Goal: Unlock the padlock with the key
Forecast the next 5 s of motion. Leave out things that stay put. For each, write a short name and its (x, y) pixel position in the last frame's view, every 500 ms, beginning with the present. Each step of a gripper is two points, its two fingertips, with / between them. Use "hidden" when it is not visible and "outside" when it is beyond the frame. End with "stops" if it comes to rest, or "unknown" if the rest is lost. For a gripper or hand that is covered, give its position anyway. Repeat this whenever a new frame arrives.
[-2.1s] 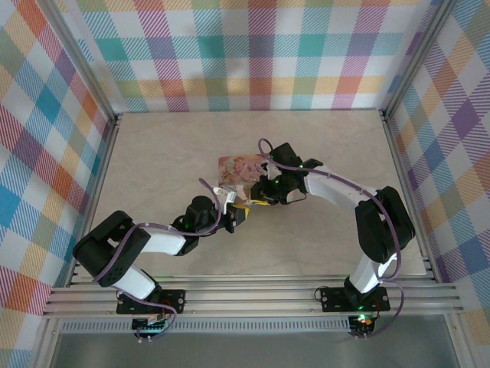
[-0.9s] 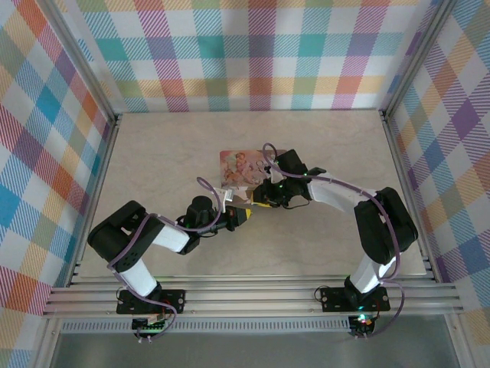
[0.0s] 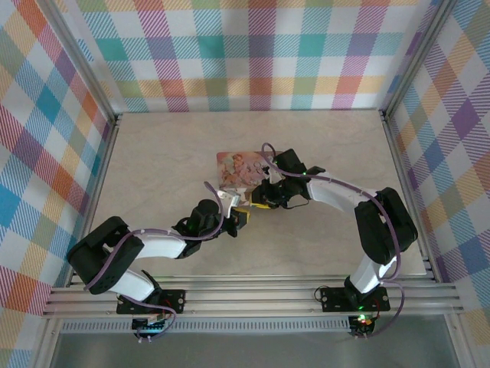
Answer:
robot's right gripper: (251, 203)/(255, 205) (251, 201)/(255, 203) (252, 203)/(255, 204) (253, 209)/(260, 211) (252, 208)/(262, 213) (255, 201)/(265, 209) (256, 200)/(265, 207) (254, 197)/(263, 204) stops

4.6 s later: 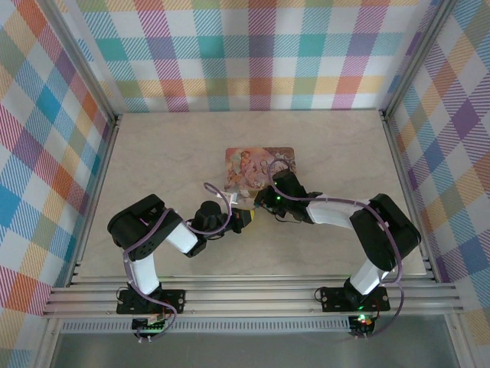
small padlock: (256, 205) (258, 208) (259, 210) (259, 210) (260, 210) (260, 210) (260, 210) (262, 210) (264, 209) (267, 209) hidden
small silver key: (255, 209) (255, 211) (256, 213) (257, 213) (258, 212) (259, 212) (259, 213) (261, 213) stops
robot's left gripper: (253, 212)/(253, 212) (250, 208)/(256, 210) (247, 214)/(252, 215) (251, 216)/(256, 216) (254, 213)/(258, 213) (258, 213)/(258, 213) (259, 214)/(259, 214) (261, 211)/(261, 211) (264, 210)/(264, 210) stops
robot's right gripper: (257, 200)/(260, 203) (258, 202)/(261, 204) (260, 204)/(263, 206) (260, 204)/(263, 206) (260, 204)/(263, 206) (261, 204)/(263, 206) (260, 205)/(263, 207) (263, 204)/(266, 206) (261, 205)/(272, 213) stops

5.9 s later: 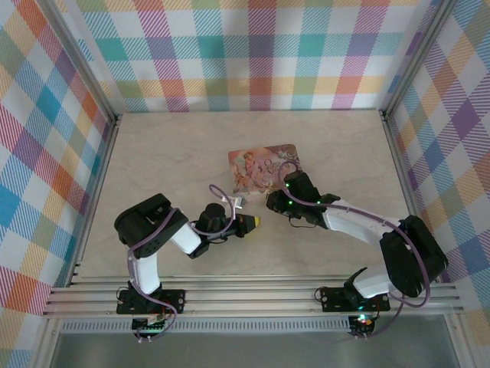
small silver key: (259, 219) (253, 209) (250, 204) (248, 200) (248, 201) (247, 199) (247, 200) (242, 204) (237, 209) (233, 214) (230, 220)
robot's left gripper: (258, 219)/(258, 219) (248, 199)/(249, 199) (247, 199)/(247, 199) (247, 198)/(247, 198) (234, 193)/(238, 197) (242, 195)/(244, 197) (246, 197)/(247, 199) (247, 198)/(247, 198) (238, 206)/(238, 206) (231, 214)/(231, 214) (228, 220)/(228, 220)
robot's right gripper: (269, 202)/(276, 205) (257, 193)/(261, 194) (252, 192)/(254, 193) (249, 196)/(249, 196) (253, 194)/(253, 194) (251, 193)/(251, 193) (250, 192)/(250, 192) (250, 192)/(250, 191) (257, 193)/(267, 193) (261, 203)/(274, 204) (260, 199)/(271, 199)

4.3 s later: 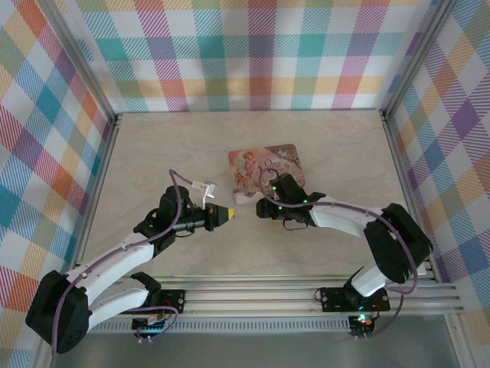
pink illustrated tin box: (266, 174) (266, 173) (266, 173) (266, 172) (266, 171) (262, 171) (257, 174) stops
small silver key: (234, 212) (231, 218) (229, 220) (228, 218) (228, 218) (235, 217) (246, 212) (251, 206) (253, 200) stops
robot's left gripper: (232, 212)/(233, 212) (230, 215)/(230, 215) (227, 220)/(227, 220) (226, 220)/(226, 220) (224, 221)/(224, 221) (228, 221)/(229, 221) (244, 215)/(244, 215) (249, 205)/(249, 205) stops
robot's right gripper: (260, 209)/(273, 209) (259, 199)/(272, 199) (263, 200)/(270, 200) (262, 197)/(274, 197) (264, 196)/(269, 196) (260, 195)/(265, 195) (255, 198)/(260, 198) (256, 192)/(260, 194) stops

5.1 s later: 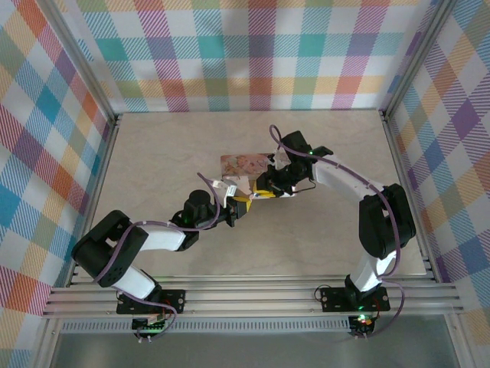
small padlock: (255, 195) (255, 195) (256, 195) (260, 195) (261, 208) (259, 214) stops
small silver key: (252, 198) (252, 197) (255, 197) (259, 198) (261, 211) (258, 219) stops
robot's left gripper: (250, 202)/(250, 202) (250, 201)/(250, 201) (253, 199)/(253, 199) (258, 199)/(258, 199) (261, 214)/(261, 214) (257, 221)/(257, 221) stops
robot's right gripper: (255, 192)/(259, 194) (255, 192)/(258, 193) (256, 192)/(259, 193) (259, 193)/(263, 195) (261, 206)/(265, 207) (253, 209)/(263, 213) (256, 211)/(267, 217) (257, 213)/(268, 218) (255, 211)/(265, 216) stops

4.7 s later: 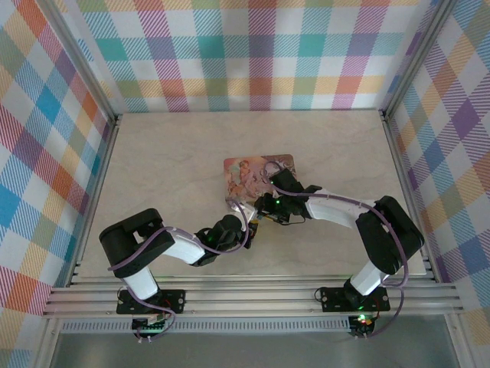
pink illustrated tin box: (260, 183) (260, 183) (261, 182) (264, 182) (268, 181) (268, 178) (265, 177) (263, 173) stops
small padlock: (259, 217) (258, 216) (259, 216) (264, 216) (268, 214) (268, 210) (267, 207) (263, 201) (263, 201) (268, 200) (271, 203)
small silver key: (257, 220) (257, 219) (256, 219) (262, 220) (265, 218) (265, 214) (264, 210) (260, 205) (260, 204) (265, 203) (269, 206)
robot's left gripper: (256, 222)/(256, 222) (256, 223)/(256, 223) (251, 215)/(256, 218) (237, 215)/(242, 218) (227, 216)/(233, 219) (222, 217)/(229, 220) (216, 219)/(223, 222) (215, 218)/(222, 221) (210, 221)/(218, 224) (217, 217)/(224, 220) (226, 211)/(233, 213)
robot's right gripper: (255, 212)/(264, 216) (258, 213)/(261, 215) (258, 213)/(260, 214) (265, 213)/(267, 214) (271, 210)/(272, 211) (272, 203)/(273, 204) (271, 206)/(272, 207) (268, 194)/(269, 195) (268, 200)/(269, 202) (270, 196)/(271, 197) (274, 199)/(274, 200)

